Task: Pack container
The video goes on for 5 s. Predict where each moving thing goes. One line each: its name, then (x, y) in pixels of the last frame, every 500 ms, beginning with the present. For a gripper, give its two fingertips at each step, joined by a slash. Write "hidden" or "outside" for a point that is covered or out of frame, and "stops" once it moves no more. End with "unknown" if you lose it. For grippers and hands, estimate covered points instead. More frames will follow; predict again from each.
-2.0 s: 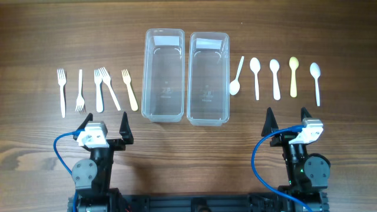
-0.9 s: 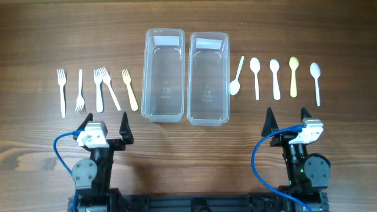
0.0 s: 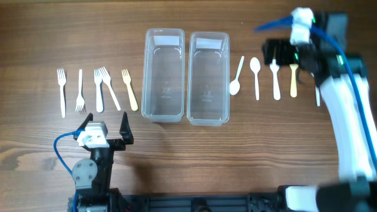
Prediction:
white plastic spoon with wide handle: (275, 79) (275, 79) (275, 79) (275, 79) (276, 80) (264, 61) (215, 66) (217, 82) stops
right gripper: (266, 50)/(300, 52) (268, 61)/(289, 61) (272, 74)/(284, 74) (272, 74)/(281, 74) (273, 75)/(279, 75) (262, 60)/(267, 60) (213, 67)/(218, 67) (207, 71)/(221, 70) (246, 58)/(263, 58) (251, 69)/(264, 69) (253, 73)/(259, 73)

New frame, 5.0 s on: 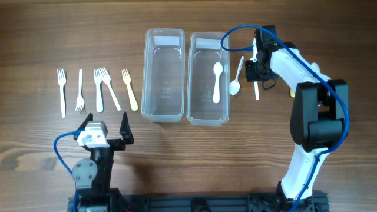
white plastic spoon: (256, 77) (263, 58) (214, 62) (200, 84) stops
right gripper: (253, 73)/(259, 73) (260, 59)/(266, 59) (212, 65)/(217, 65) (204, 73)/(217, 72) (242, 57)/(257, 61) (244, 61)/(257, 66) (238, 67)/(249, 72) (237, 70)/(248, 74) stops

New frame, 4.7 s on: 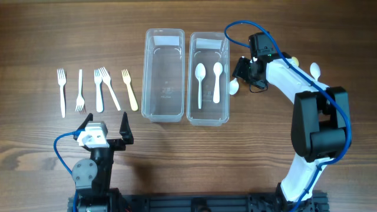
white plastic spoon: (237, 77) (237, 77) (237, 77) (237, 77) (243, 79) (251, 84) (229, 80) (208, 77) (209, 85) stops
right gripper: (236, 71)/(244, 75) (237, 70)/(246, 74) (237, 70)/(247, 74) (234, 70)/(244, 73) (239, 73)/(248, 77) (249, 77)/(255, 79) (226, 73)/(232, 74) (206, 68)/(213, 68) (236, 62)/(250, 63) (286, 67)/(299, 68) (281, 76)/(295, 77)

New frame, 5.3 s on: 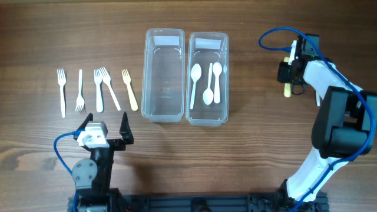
yellow plastic spoon: (287, 77) (264, 70) (240, 63) (234, 61) (234, 61) (234, 61) (234, 61) (234, 61) (234, 61) (237, 62) (246, 65)
right gripper: (285, 75)/(290, 75) (255, 69)/(263, 69) (225, 63)/(236, 63) (231, 54)/(244, 56) (234, 56)/(245, 59) (232, 58)/(241, 61) (233, 57)/(243, 60) (234, 57)/(243, 60) (233, 59)/(241, 61) (235, 60)/(241, 62) (243, 63)/(249, 64)

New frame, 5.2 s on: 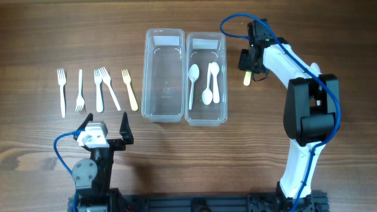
yellow plastic spoon: (250, 66) (234, 71) (213, 77) (206, 77) stops
white plastic spoon: (316, 83) (316, 83) (316, 83) hidden (316, 83) (316, 83) (315, 83) (313, 82) (311, 82) (259, 71) (206, 64)
right gripper: (247, 64)/(253, 65) (230, 68)/(237, 68) (209, 73)/(218, 72) (234, 53)/(249, 53) (313, 57)/(327, 60) (309, 68)/(322, 70) (307, 73)/(319, 75) (308, 74)/(317, 76) (309, 75)/(316, 76) (257, 69)/(263, 69) (204, 64)/(210, 63)

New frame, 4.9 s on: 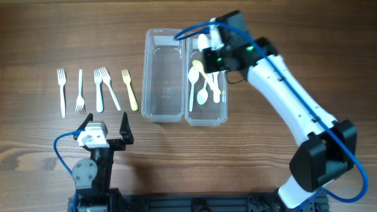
white plastic spoon: (207, 59) (204, 83) (207, 87) stops
white plastic fork: (110, 88) (110, 88) (110, 88) (110, 88) (110, 88) (110, 88) (110, 88) (114, 86) (117, 85) stops
left gripper: (91, 113)/(125, 112) (91, 113)/(125, 112) (91, 113)/(125, 112) (91, 113)/(125, 112) (73, 92)/(109, 92) (92, 79)/(119, 75) (105, 81)/(124, 77) (114, 83)/(129, 81) (119, 83)/(131, 82) (119, 81)/(131, 80) (121, 79)/(134, 77)
right gripper: (205, 62)/(210, 61) (201, 73)/(208, 72) (248, 56)/(262, 60) (300, 39)/(318, 47) stops

